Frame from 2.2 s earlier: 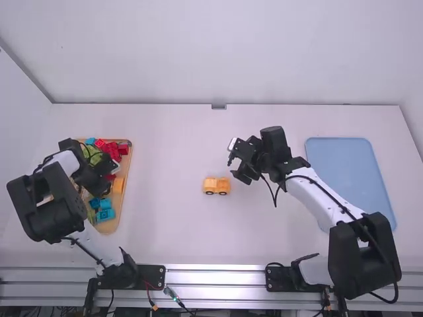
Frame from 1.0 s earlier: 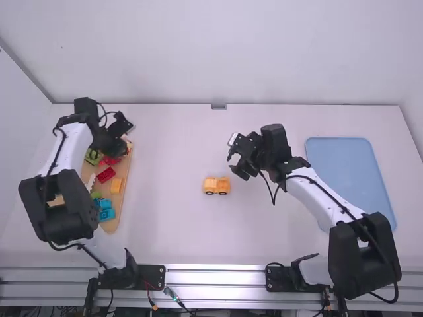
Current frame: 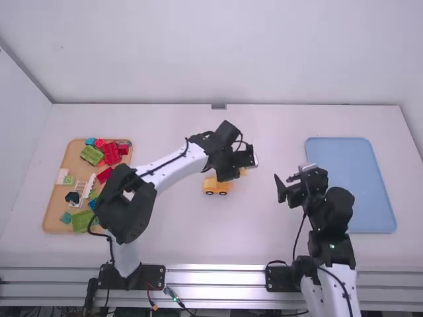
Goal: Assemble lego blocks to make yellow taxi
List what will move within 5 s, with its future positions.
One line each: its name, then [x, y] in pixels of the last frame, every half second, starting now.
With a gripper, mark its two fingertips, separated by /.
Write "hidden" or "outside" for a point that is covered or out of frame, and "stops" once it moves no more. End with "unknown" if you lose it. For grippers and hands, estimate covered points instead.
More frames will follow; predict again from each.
small yellow lego brick: [241, 172] [246, 186] [246, 187] [246, 188] [246, 188] [246, 188] [246, 188] [247, 187] [240, 182] [228, 180] [221, 180]
robot's left gripper: [236, 167]/[237, 174] [243, 182]/[244, 188] [243, 177]/[245, 200] [229, 150]/[231, 175] [206, 151]/[206, 177] [205, 164]/[204, 190] [204, 167]/[204, 193] [205, 169]/[205, 195] [211, 171]/[212, 196] [213, 175]/[214, 193] [214, 178]/[214, 191]
robot's right gripper: [275, 175]/[305, 163] [284, 180]/[315, 172] [283, 177]/[314, 169] [271, 174]/[297, 158] [251, 196]/[260, 171] [248, 196]/[251, 174] [244, 193]/[245, 182] [244, 192]/[244, 185] [241, 184]/[241, 178] [223, 183]/[222, 176] [220, 183]/[220, 177]

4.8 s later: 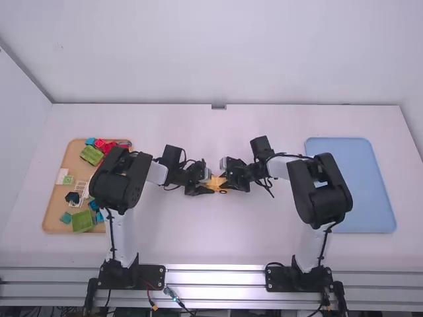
robot's right gripper: [220, 186]/[220, 179] [220, 184]/[220, 177] [223, 184]/[224, 178] [223, 186]/[223, 179] [221, 188]/[221, 173] [227, 175]/[227, 175] [224, 181]/[224, 181] [222, 181]/[222, 181] [224, 181]/[224, 181] [226, 177]/[226, 177] [232, 164]/[232, 164]

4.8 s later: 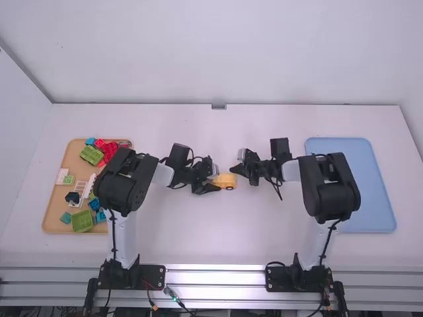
yellow curved lego roof brick: hidden hidden hidden hidden hidden [117, 186] [117, 186] [117, 186] [117, 185] [124, 178] [167, 168]
robot's left gripper: [218, 175]/[220, 188] [218, 175]/[220, 188] [217, 172]/[220, 194] [176, 155]/[191, 174] [98, 172]/[129, 170] [99, 179]/[112, 179] [106, 183]/[119, 182] [110, 185]/[122, 185] [113, 187]/[120, 187] [116, 173]/[123, 174] [174, 165]/[178, 171]
robot's right gripper: [230, 169]/[230, 169] [244, 158]/[247, 152] [247, 173]/[261, 150] [247, 169]/[262, 147] [246, 163]/[262, 141] [243, 163]/[259, 142] [242, 162]/[259, 140] [242, 162]/[259, 140] stops

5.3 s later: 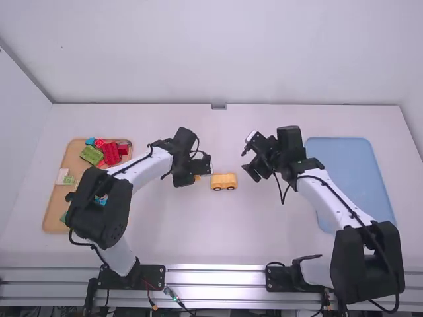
yellow curved lego roof brick: [192, 177] [190, 183] [190, 184] [190, 185] [190, 185] [190, 185] [190, 186] [190, 185] [190, 184] [188, 184] [196, 180]
robot's left gripper: [189, 174]/[189, 181] [188, 179]/[188, 186] [190, 172]/[188, 196] [187, 174]/[185, 198] [186, 164]/[184, 189] [194, 173]/[194, 197] [192, 173]/[193, 197] [192, 178]/[192, 190] [191, 181]/[192, 189] [189, 181]/[190, 188] [194, 171]/[194, 178]
robot's right gripper: [243, 166]/[259, 145] [243, 167]/[259, 146] [243, 168]/[260, 147] [243, 167]/[259, 146] [237, 168]/[250, 144] [234, 182]/[239, 157] [233, 185]/[237, 161] [232, 185]/[237, 161] [232, 185]/[236, 161] [232, 185]/[236, 161] [226, 189]/[229, 165]

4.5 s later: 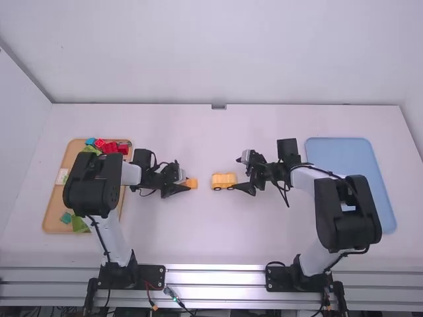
yellow curved lego roof brick: [188, 184] [196, 180] [204, 176] [208, 176] [213, 176] [218, 176] [220, 175] [219, 177] [220, 176] stops
robot's left gripper: [189, 181]/[190, 188] [194, 171]/[194, 178] [207, 170]/[208, 177] [208, 173]/[208, 180] [214, 171]/[214, 178] [219, 174]/[220, 180] [221, 171]/[221, 178] [220, 175]/[221, 182] stops
robot's right gripper: [232, 185]/[236, 161] [226, 189]/[229, 165] [228, 190]/[231, 167] [228, 188]/[229, 168] [228, 189]/[228, 168] [225, 187]/[225, 173] stops

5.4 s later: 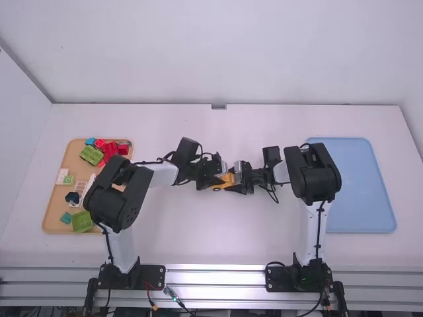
yellow lego car base with wheels: [223, 182] [223, 182] [223, 182] [222, 182] [222, 181] [222, 180] [232, 176] [286, 164] [339, 153] [337, 168] [336, 184]
small yellow lego brick: [225, 178] [225, 178] [225, 178] [224, 179] [224, 178] [223, 177] [234, 174] [287, 163] [341, 151] hidden hidden
yellow curved lego roof brick: [223, 177] [223, 177] [223, 177] [222, 177] [221, 176] [221, 174] [232, 171] [286, 160] [340, 149] [339, 164] [338, 179]
robot's left gripper: [223, 176]/[223, 183] [223, 174]/[224, 181] [222, 174]/[224, 184] [223, 175]/[224, 185] [221, 175]/[223, 186] [221, 164]/[223, 177] [176, 134]/[190, 156] [169, 137]/[184, 157] [167, 132]/[184, 151] [167, 132]/[185, 151] [164, 137]/[185, 150]
robot's right gripper: [225, 187]/[224, 173] [225, 187]/[224, 173] [224, 187]/[224, 173] [224, 187]/[224, 173] [224, 187]/[223, 173] [224, 187]/[224, 173] [225, 178]/[227, 166] [294, 143]/[306, 132] [334, 159]/[350, 156] [326, 173]/[350, 171] [322, 166]/[349, 164]

